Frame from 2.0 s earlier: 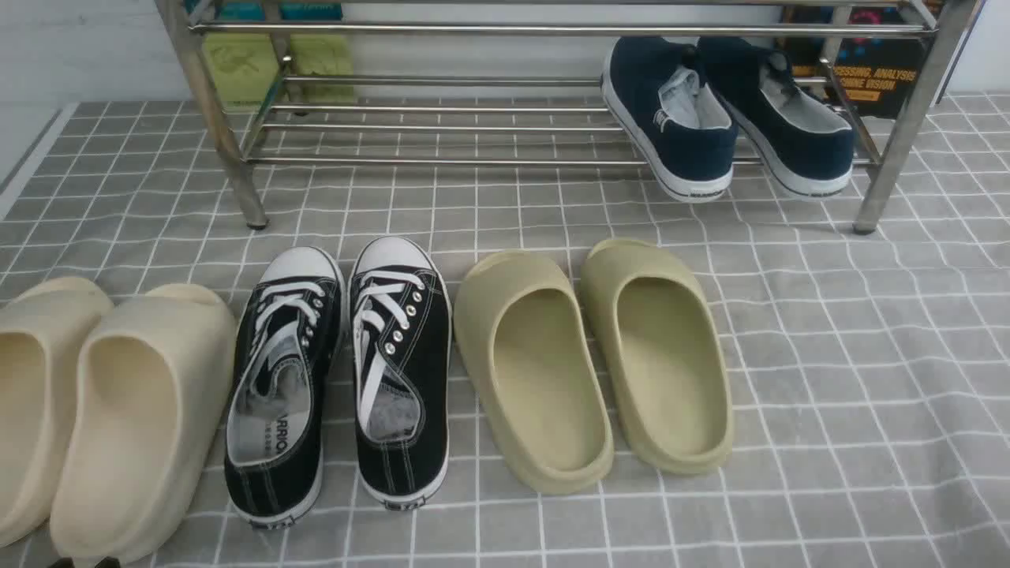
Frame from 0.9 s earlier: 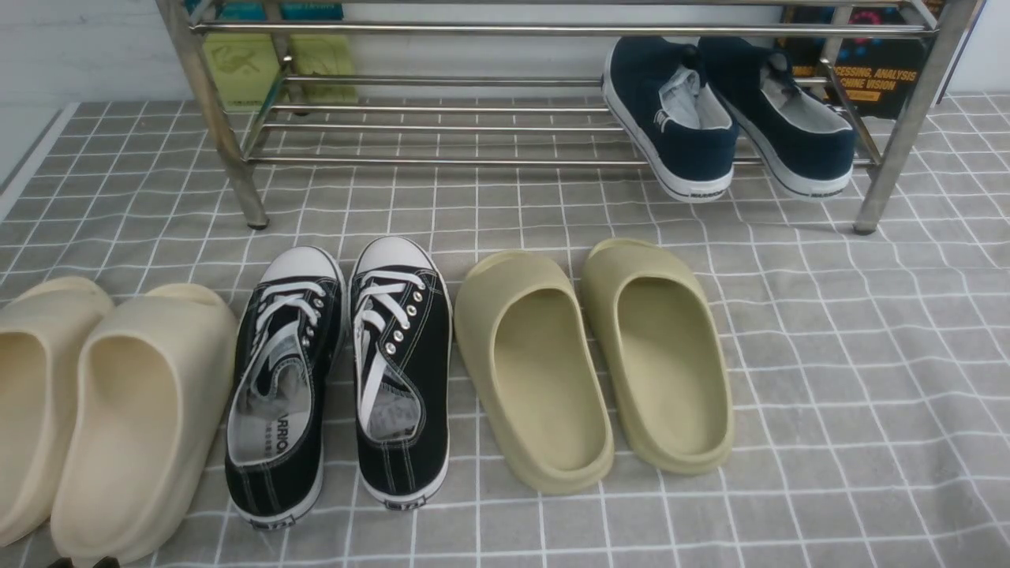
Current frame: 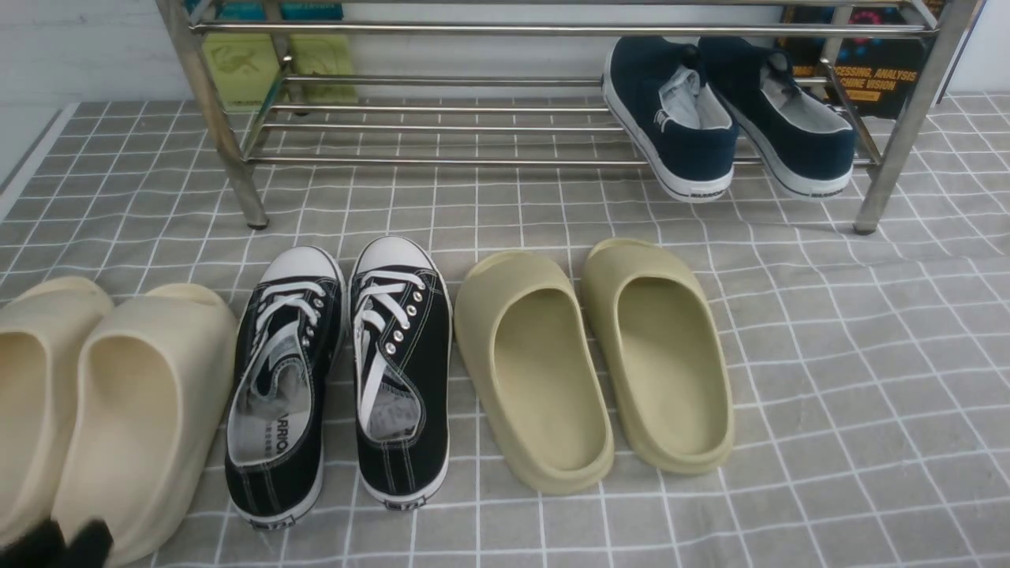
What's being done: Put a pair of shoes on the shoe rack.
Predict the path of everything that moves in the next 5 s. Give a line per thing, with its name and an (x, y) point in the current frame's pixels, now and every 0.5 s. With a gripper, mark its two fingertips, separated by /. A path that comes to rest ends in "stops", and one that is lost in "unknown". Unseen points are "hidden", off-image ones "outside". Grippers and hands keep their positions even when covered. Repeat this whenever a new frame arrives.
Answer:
black canvas sneaker: (284, 387) (284, 387) (284, 387) (282, 385) (281, 384) (285, 352) (312, 196) (366, 115) stops
robot's left gripper: (58, 546)/(101, 546) outside outside (179, 335)/(180, 335) (233, 413)/(281, 401) (239, 384)/(239, 384) (289, 190)/(289, 190) (351, 115)/(352, 115) (319, 109)/(366, 95) (246, 101)/(302, 83) (369, 405)/(421, 396)

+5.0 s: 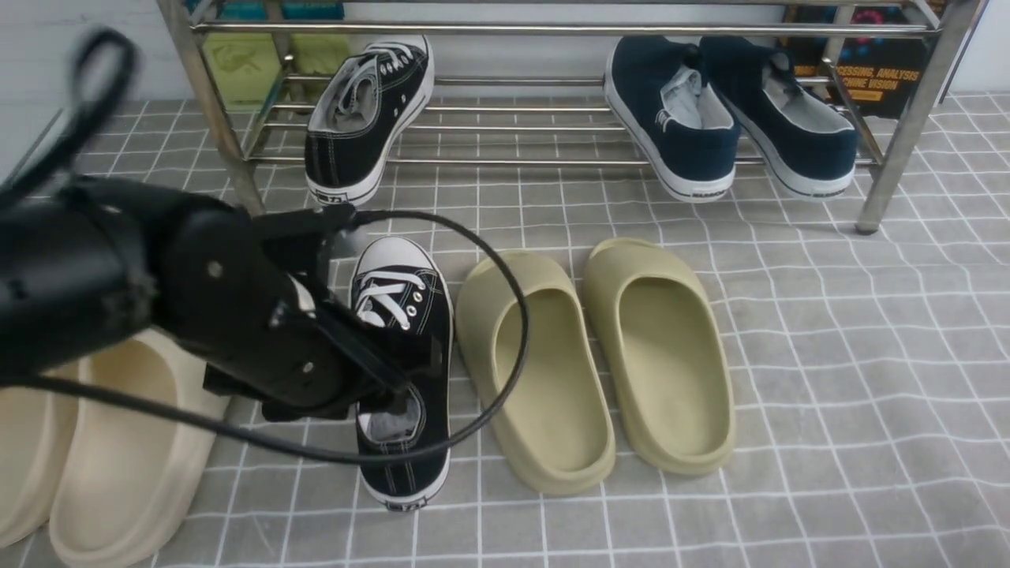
black canvas sneaker: (401, 372) (417, 291) (434, 210) (475, 129) (481, 131) (481, 131) (481, 131) (486, 120) stops
robot's left gripper: (369, 405)/(421, 396) (380, 413)/(380, 413) (402, 226)/(402, 226) (460, 135)/(460, 135) (457, 119)/(479, 113) (422, 67)/(449, 62) (415, 161)/(415, 161) (482, 207)/(482, 207) (482, 156)/(482, 156) outside (148, 407)/(148, 407)

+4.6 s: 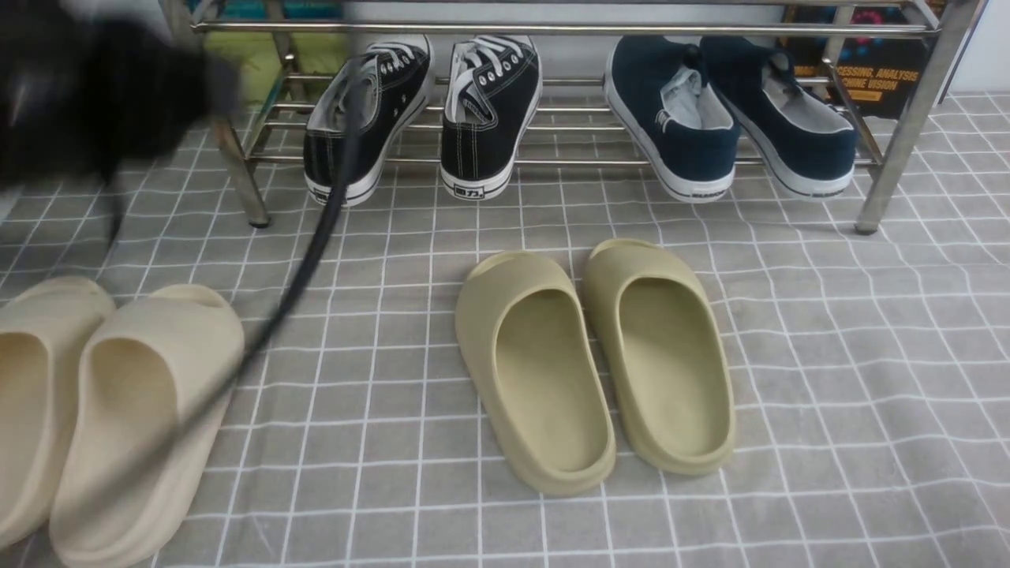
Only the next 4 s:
robot's left gripper: (232, 77)/(232, 77) (138, 446)/(138, 446) (142, 545)/(142, 545) (86, 559)/(87, 559) outside stops

